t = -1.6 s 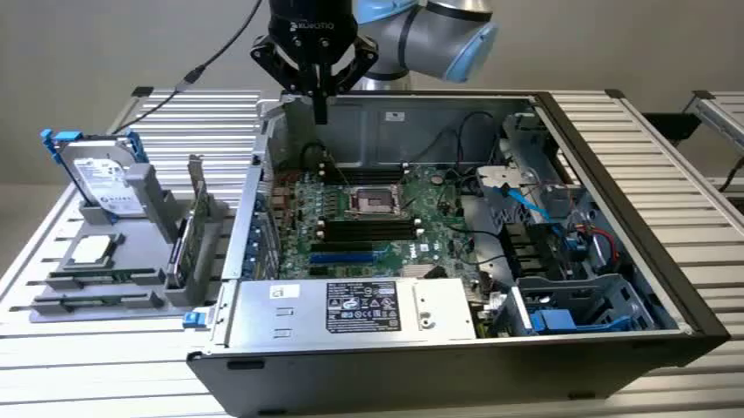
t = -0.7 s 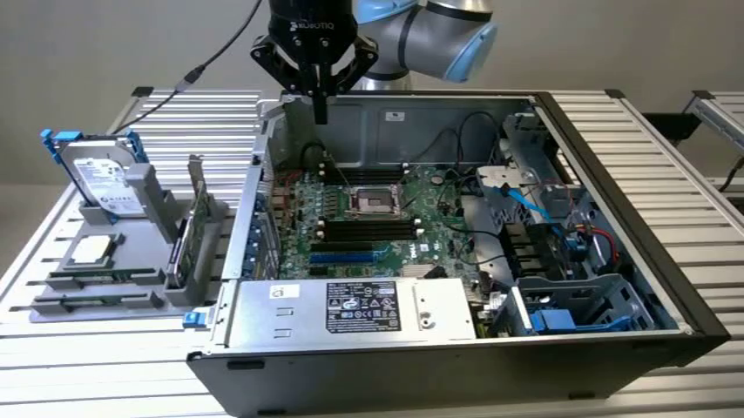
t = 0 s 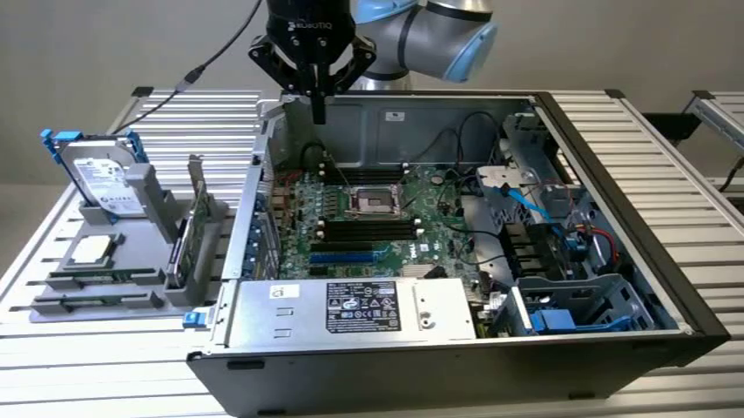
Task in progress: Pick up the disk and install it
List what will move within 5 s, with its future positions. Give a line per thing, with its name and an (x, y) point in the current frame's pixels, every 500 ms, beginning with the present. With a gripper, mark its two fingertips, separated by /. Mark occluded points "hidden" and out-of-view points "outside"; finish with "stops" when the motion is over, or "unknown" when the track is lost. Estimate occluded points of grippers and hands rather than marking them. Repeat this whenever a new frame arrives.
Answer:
gripper: (317, 119)/(317, 119) (298, 119)/(298, 119) (279, 119)/(278, 119) (259, 120)/(258, 120) (239, 120)/(239, 120) (219, 121)/(219, 121) (200, 124)/(200, 124) (183, 125)/(182, 125) (165, 125)/(165, 125) (149, 126)/(148, 126) (132, 125)/(131, 125)

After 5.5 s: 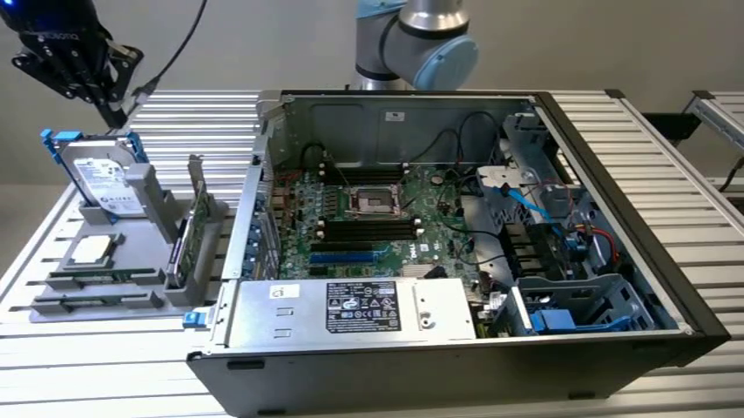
gripper: (116, 122)/(116, 122) (102, 118)/(102, 118) (88, 117)/(87, 117) (71, 118)/(71, 118) (63, 119)/(63, 119) stops

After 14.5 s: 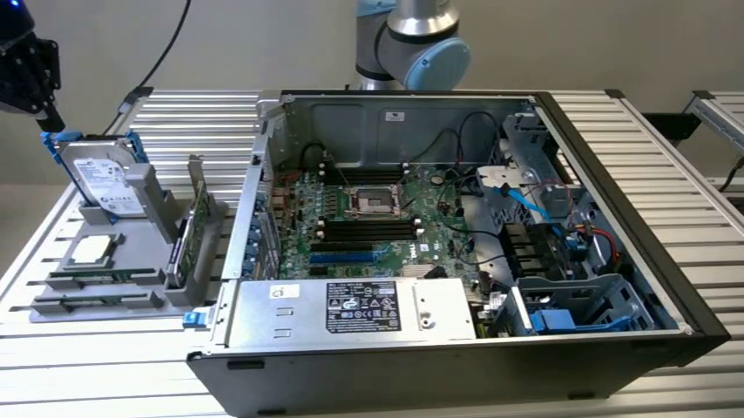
gripper: (54, 128)/(53, 128) (54, 128)/(54, 128) (55, 127)/(55, 127) (57, 126)/(57, 126) (60, 122)/(54, 131) (61, 118)/(52, 134) (63, 118)/(52, 136) (66, 117)/(52, 139) (69, 121)/(56, 143) (71, 124)/(59, 146) (72, 128)/(59, 150)

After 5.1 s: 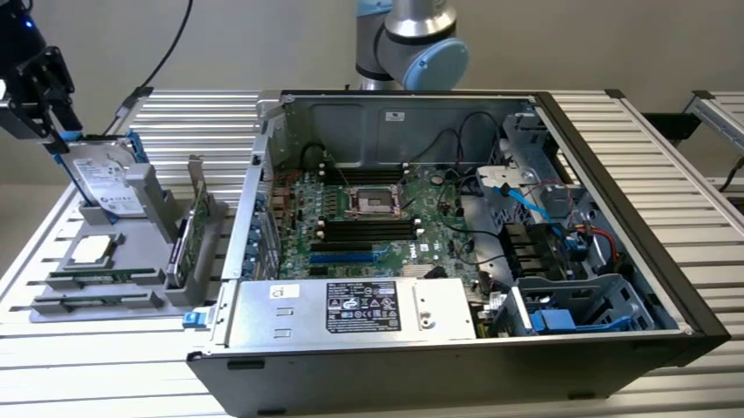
gripper: (72, 129)/(60, 151) (74, 134)/(63, 155) (77, 139)/(66, 160) (80, 142)/(69, 164) (81, 145)/(70, 166) stops

